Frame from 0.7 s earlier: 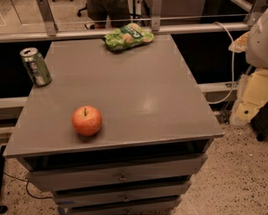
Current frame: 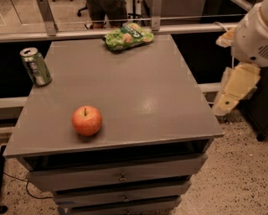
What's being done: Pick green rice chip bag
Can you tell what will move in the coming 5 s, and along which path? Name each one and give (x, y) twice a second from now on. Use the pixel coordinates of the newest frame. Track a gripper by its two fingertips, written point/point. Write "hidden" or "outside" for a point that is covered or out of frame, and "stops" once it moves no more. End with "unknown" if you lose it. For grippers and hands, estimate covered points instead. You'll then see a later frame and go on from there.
robot gripper with yellow fingers: (218, 113)/(217, 42) (176, 87)/(185, 27) (161, 77)/(174, 21) (155, 74)/(169, 20) (141, 67)/(157, 20) (128, 60)/(147, 19) (119, 55)/(138, 20) (114, 54)/(131, 23) (113, 52)/(129, 24) (112, 53)/(127, 25) (111, 53)/(125, 27)

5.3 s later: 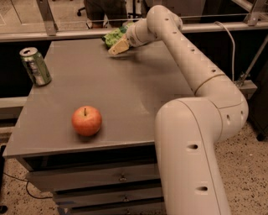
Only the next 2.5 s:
green rice chip bag: (127, 37) (124, 37) (121, 37) (122, 35) (124, 34) (126, 34)
robot gripper with yellow fingers: (110, 53)/(123, 27) (111, 49)/(121, 30) (112, 45)/(119, 32) (117, 37)/(122, 27) (122, 34)/(126, 25) (126, 34)/(130, 24)

